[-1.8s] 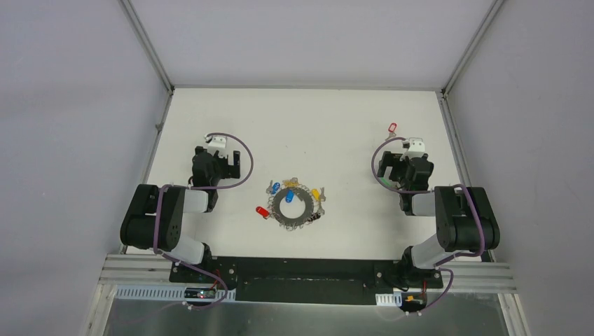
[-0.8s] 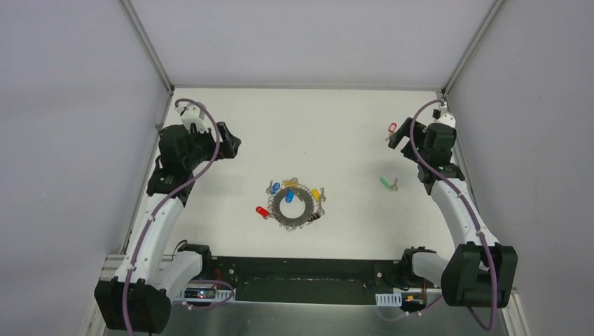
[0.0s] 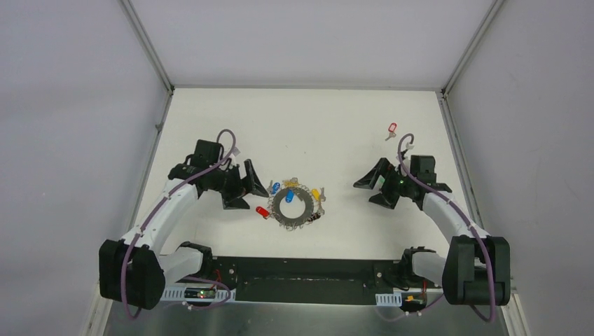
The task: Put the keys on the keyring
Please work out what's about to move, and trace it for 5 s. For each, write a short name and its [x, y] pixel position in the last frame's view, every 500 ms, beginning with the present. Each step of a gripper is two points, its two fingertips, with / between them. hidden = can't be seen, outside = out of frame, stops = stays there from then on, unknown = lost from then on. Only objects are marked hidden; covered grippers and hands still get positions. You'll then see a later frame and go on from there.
metal keyring disc with tagged keys: [292, 206] [292, 206] [292, 206] [297, 206] [313, 204] [313, 204] [313, 204] [313, 204] [310, 207] [306, 212] [304, 213]
robot's left gripper: [251, 205]/[269, 193] [280, 210]/[298, 203] [294, 203]/[311, 197] [312, 204]/[329, 198] [321, 194]/[336, 188] [282, 197]/[301, 192] [265, 222]/[284, 216] [274, 223]/[291, 215] [276, 225]/[292, 217] [280, 221]/[293, 215] [269, 218]/[282, 214]
robot's right gripper: [354, 184]/[368, 198] [328, 208]/[343, 220] [325, 207]/[340, 220] [328, 206]/[343, 219] [328, 207]/[343, 219] [324, 203]/[341, 214] [323, 201]/[339, 209] [322, 185]/[340, 188] [317, 196]/[332, 200] [314, 209]/[328, 217] [319, 203]/[336, 208]

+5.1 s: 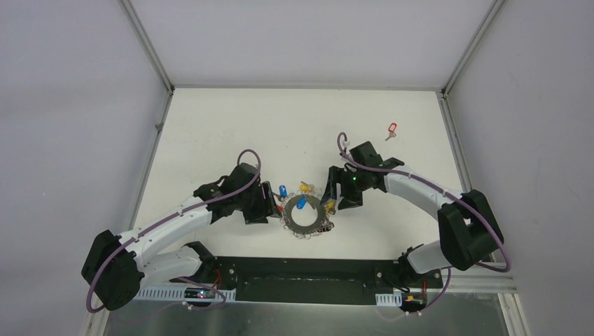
robot's left gripper: [268, 219]/[281, 215] [268, 226]/[280, 222] [268, 225]/[280, 221] [272, 225]/[281, 222] [270, 223]/[278, 219] [271, 223]/[279, 219] [271, 224]/[279, 219] [272, 224]/[279, 220] [277, 227]/[284, 224] stops
robot's right gripper: [321, 204]/[337, 207] [316, 201]/[331, 201] [307, 200]/[318, 201] [288, 216]/[297, 217] [282, 218]/[288, 218] [283, 222]/[285, 222] [284, 221]/[289, 221] [288, 219]/[294, 217] [304, 223]/[310, 221] [312, 227]/[319, 224] [323, 222]/[330, 219]

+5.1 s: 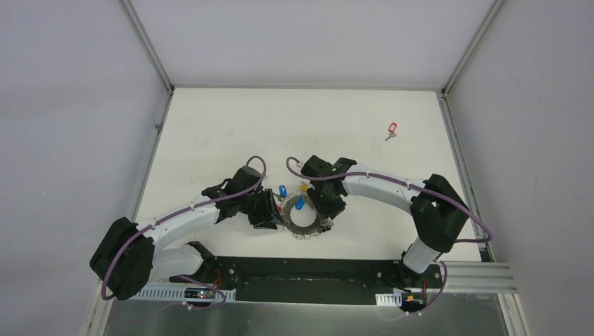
metal keyring disc with tagged keys: [303, 213] [303, 213] [303, 213] [303, 213] [304, 213] [301, 210] [304, 212] [300, 214] [299, 221] stops
robot's left gripper: [278, 226]/[285, 223] [278, 226]/[285, 223] [278, 226]/[285, 223] [278, 226]/[285, 223] [278, 225]/[285, 223] [276, 224]/[284, 222] [273, 199]/[281, 200] [279, 190]/[284, 197] [288, 190]/[289, 204] [298, 195]/[297, 205] [300, 197]/[300, 208]
robot's right gripper: [324, 221]/[331, 217] [323, 220]/[327, 218] [319, 222]/[325, 218] [319, 224]/[323, 222] [323, 223]/[323, 223] [316, 214]/[316, 214] [308, 200]/[308, 200] [306, 202]/[306, 202] [305, 207]/[305, 207] stops

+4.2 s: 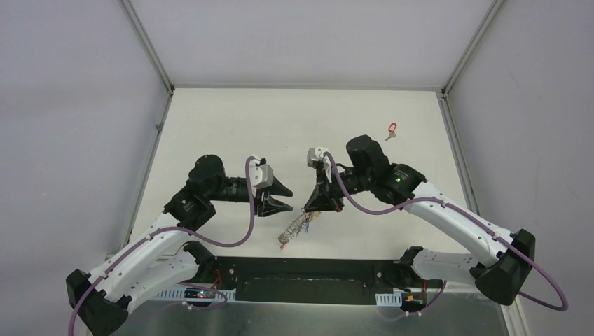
metal keyring disc with tagged keys: [298, 225] [297, 224] [297, 223] [296, 222] [301, 226] [301, 227] [288, 221] [281, 215] [277, 217] [277, 221] [272, 223]
robot's left gripper: [294, 193]/[294, 206] [301, 199]/[300, 209] [296, 196]/[295, 208] [296, 202]/[296, 213] [302, 204]/[302, 209] [302, 206]/[302, 207] [291, 202]/[291, 203] [282, 196]/[282, 196] [277, 199]/[278, 200] [277, 202]/[277, 202] [276, 204]/[276, 205]
robot's right gripper: [305, 209]/[305, 209] [304, 208]/[304, 208] [305, 213]/[305, 213] [303, 208]/[303, 208] [302, 208]/[302, 208] [303, 210]/[302, 203] [303, 215]/[302, 191] [294, 204]/[294, 192] [281, 204]/[281, 199] [279, 207]/[278, 196] [278, 202]/[278, 196]

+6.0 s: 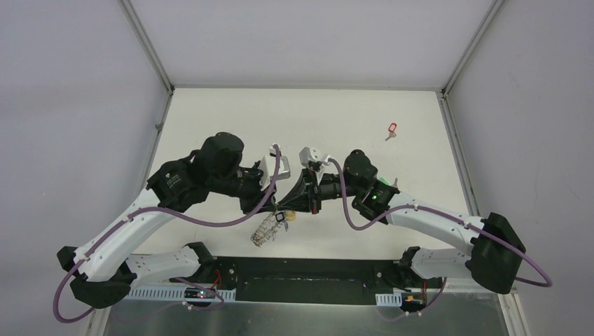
metal keyring disc with tagged keys: [270, 226] [279, 221] [291, 218] [289, 223] [293, 229] [301, 230] [296, 231] [295, 230] [299, 222] stops
robot's left gripper: [277, 200]/[278, 208] [271, 209]/[273, 217] [286, 211]/[287, 215] [284, 204]/[287, 213] [286, 202]/[288, 211] [291, 210]/[291, 218] [294, 213]/[294, 214] [293, 211]/[293, 212] [299, 201]/[299, 202] stops
robot's right gripper: [277, 206]/[277, 206] [281, 204]/[281, 204] [281, 198]/[281, 198] [286, 199]/[286, 199] [291, 211]/[291, 211] [291, 212]/[291, 212] [292, 212]/[292, 212] [297, 206]/[301, 187] [305, 205]/[304, 193] stops

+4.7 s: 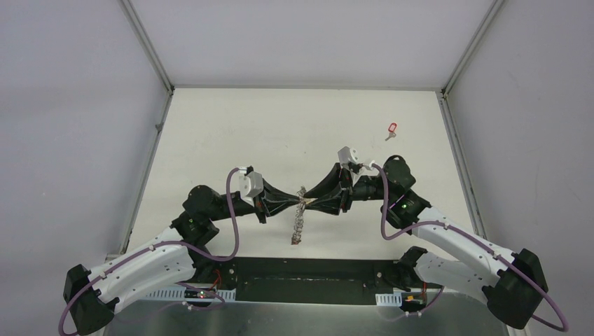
metal keyring disc with tagged keys: [300, 217] [300, 218] [304, 214] [303, 216] [313, 217] [315, 221] [316, 223] [315, 222] [312, 221] [305, 217] [308, 209]
robot's left gripper: [299, 198]/[299, 199] [299, 198]/[300, 199] [300, 199]/[300, 199] [298, 196]/[299, 203] [298, 198]/[300, 209] [304, 206]/[305, 214] [307, 207]/[307, 208] [307, 202]/[309, 209] [307, 205]/[308, 206] [304, 200]/[304, 200] [306, 189]/[306, 190]
robot's right gripper: [304, 205]/[303, 196] [306, 205]/[305, 193] [302, 203]/[302, 199] [302, 204]/[302, 204] [308, 203]/[308, 203] [309, 209]/[309, 209] [308, 208]/[308, 208] [307, 207]/[307, 207] [307, 208]/[307, 203] [312, 211]/[315, 192] [308, 212]/[309, 204]

